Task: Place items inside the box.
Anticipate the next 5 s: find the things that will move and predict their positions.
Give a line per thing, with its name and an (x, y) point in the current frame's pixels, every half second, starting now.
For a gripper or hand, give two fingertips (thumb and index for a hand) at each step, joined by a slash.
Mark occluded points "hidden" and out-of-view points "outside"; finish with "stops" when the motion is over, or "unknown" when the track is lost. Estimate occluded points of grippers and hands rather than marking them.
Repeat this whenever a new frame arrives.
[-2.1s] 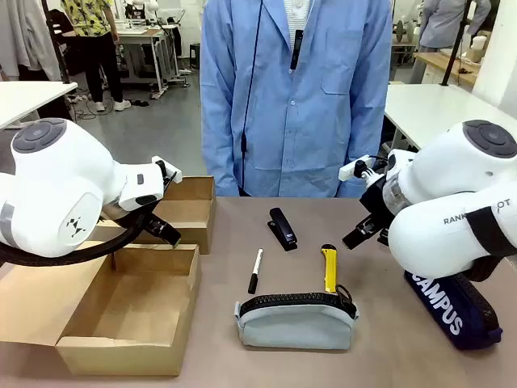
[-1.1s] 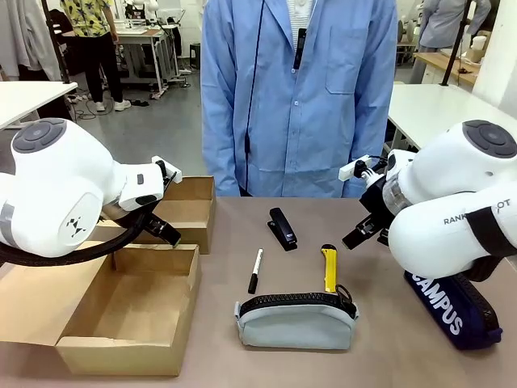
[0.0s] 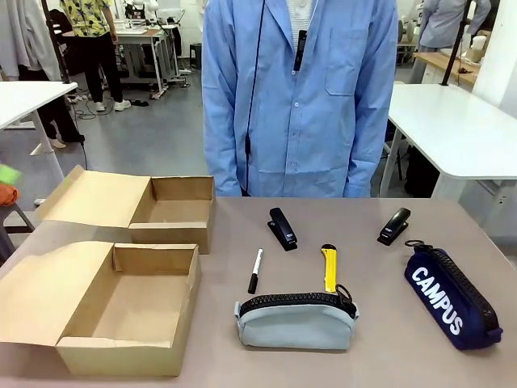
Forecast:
yellow utility knife: (330, 269) (330, 269) (330, 269) (330, 269) (330, 269) (326, 246) (287, 193) (215, 182) (171, 213) stops
hand on the left: outside outside outside outside outside outside (245, 172)/(247, 180) (210, 178)/(214, 186) (182, 196)/(171, 207) (254, 168)/(246, 176) outside
hand on the right: outside outside outside (335, 181)/(339, 188) (321, 245)/(334, 261) (321, 242)/(327, 260) (300, 186)/(301, 202) (291, 169)/(290, 183) (334, 196)/(341, 205) outside outside
robot's left gripper: (21, 184)/(3, 195) outside outside outside stops
robot's right gripper: outside outside outside outside outside/(513, 222) outside outside outside (440, 238)/(437, 259) (461, 230)/(460, 250) (335, 265)/(328, 305)

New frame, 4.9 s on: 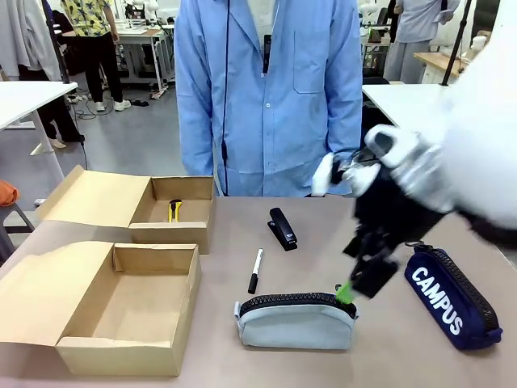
black stapler: (282, 229) (282, 229) (282, 229) (282, 229) (282, 229) (282, 228) (251, 179) (174, 204) (159, 211) (158, 211) hidden
grey pencil case: (296, 322) (296, 322) (296, 322) (296, 326) (300, 334) (305, 337) (319, 340) (383, 330) (351, 306) (175, 307) (133, 312)
hand on the left: outside outside outside (292, 195)/(281, 204) (291, 224)/(276, 232) (290, 221)/(275, 230) (258, 171)/(255, 183) (183, 204)/(169, 209) (165, 209)/(151, 210) outside outside
robot's right gripper: (349, 257)/(342, 296) (302, 281)/(297, 322) (295, 300)/(293, 340) (295, 317)/(295, 341) (299, 323)/(300, 340) (306, 332)/(306, 336) (319, 333)/(318, 337) (365, 324)/(362, 327) (365, 314)/(361, 316) (175, 275)/(170, 274) (138, 292)/(132, 291)

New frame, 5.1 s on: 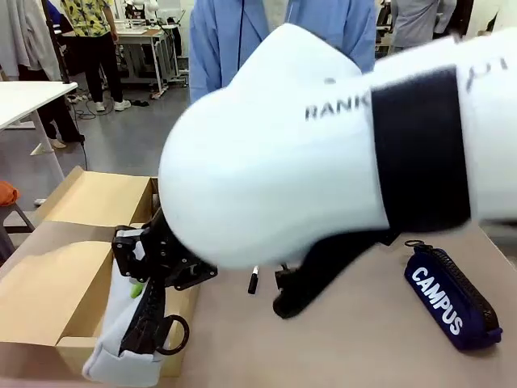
white marker with black cap: (255, 271) hidden (255, 271) (255, 271) (255, 271) (256, 269) (257, 258) (259, 248) (260, 242) hidden hidden
grey pencil case: (132, 313) (127, 296) (120, 297) (116, 302) (120, 300) (123, 299) (122, 302) (122, 305) stops
hand on the left: outside outside outside outside outside outside outside outside (246, 228)/(238, 235) (203, 181)/(192, 189) outside
robot's right gripper: (141, 295)/(135, 294) (140, 271)/(135, 269) (128, 277)/(124, 276) (117, 289)/(113, 289) (119, 288)/(115, 287) (127, 287)/(123, 286) (141, 304)/(103, 295) (142, 300)/(99, 291) (144, 301)/(96, 290) (141, 301)/(91, 292) (174, 301)/(115, 302)

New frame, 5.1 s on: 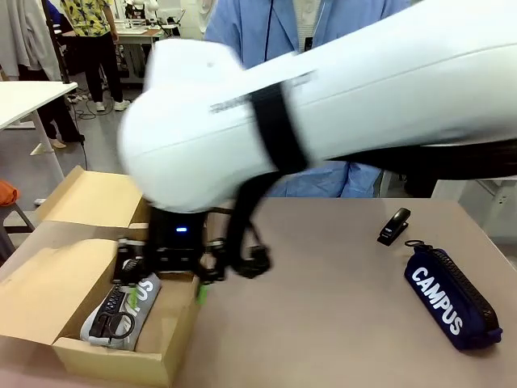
navy CAMPUS pencil case: (452, 297) (452, 297) (452, 297) (452, 297) (452, 297) (452, 297) (452, 297) (452, 297) (452, 297) (452, 297) (445, 285)
hand on the left: outside outside (247, 179)/(242, 184) (238, 197)/(232, 205) outside outside outside outside outside outside outside
hand on the right: outside outside outside outside outside outside outside (319, 196)/(326, 203) (351, 193)/(357, 208) (412, 256)/(452, 262) (430, 262)/(466, 271)
robot's right gripper: (191, 302)/(130, 303) (232, 312)/(170, 308) (275, 267)/(224, 243) (428, 252)/(408, 199) outside (515, 278)/outside outside outside (487, 275)/(483, 225) outside outside

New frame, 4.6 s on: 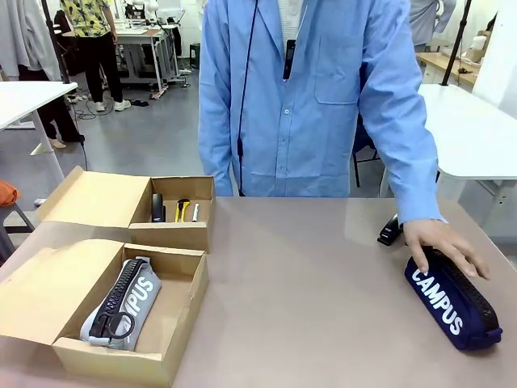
navy CAMPUS pencil case: (452, 297) (443, 282) (359, 221) (281, 174) (249, 176) (222, 192) (195, 209) stops
hand on the left: outside (237, 202)/(229, 210) (251, 174)/(245, 186) (258, 146)/(253, 160) (244, 153)/(236, 166) (224, 176)/(212, 187) (204, 200)/(187, 208) (204, 188)/(184, 200) (215, 179)/(200, 189) outside outside
hand on the right: (425, 272)/(473, 275) (432, 260)/(464, 270) (348, 206)/(367, 219) (283, 154)/(294, 171) (291, 154)/(299, 171) (312, 176)/(319, 189) (333, 198)/(339, 206) (329, 198)/(336, 206) (324, 198)/(330, 206) stops
robot's right gripper: outside outside outside outside (455, 276)/(424, 238) (451, 263)/(417, 228) (412, 230)/(379, 208) (409, 232)/(379, 214) (399, 238)/(377, 224) (394, 236)/(381, 228) (393, 235)/(383, 228)

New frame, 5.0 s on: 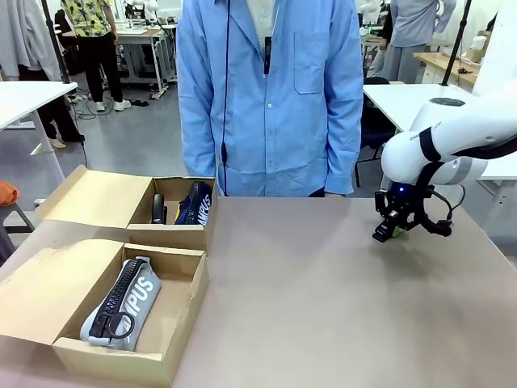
black stapler: (389, 224) (401, 226) (389, 250) (377, 273) (346, 291) (326, 262) (391, 229) (389, 236) (390, 238) (395, 241) (303, 245)
cardboard box with lid: (136, 209) (136, 209) (136, 209) (136, 209) (140, 206) (159, 199) (171, 206) (172, 213) stops
hand on the left: outside outside outside outside (131, 148)/(137, 161) (155, 129)/(148, 145) (200, 157)/(185, 160) (215, 177)/(202, 177) (218, 173)/(202, 174) outside outside
hand on the right: (325, 197)/(331, 206) outside outside outside (93, 182)/(81, 215) (128, 164)/(111, 194) (183, 187)/(172, 204) (202, 206)/(208, 220) (214, 201)/(221, 215) (273, 195)/(279, 206) outside
robot's right gripper: (393, 235)/(383, 228) (401, 236)/(388, 228) (452, 287)/(440, 279) (453, 292)/(436, 281) (343, 304)/(324, 297) (316, 262)/(301, 251) (399, 239)/(388, 221) (383, 249)/(371, 233) (359, 256)/(345, 242) (409, 245)/(396, 228) (327, 254)/(313, 239)

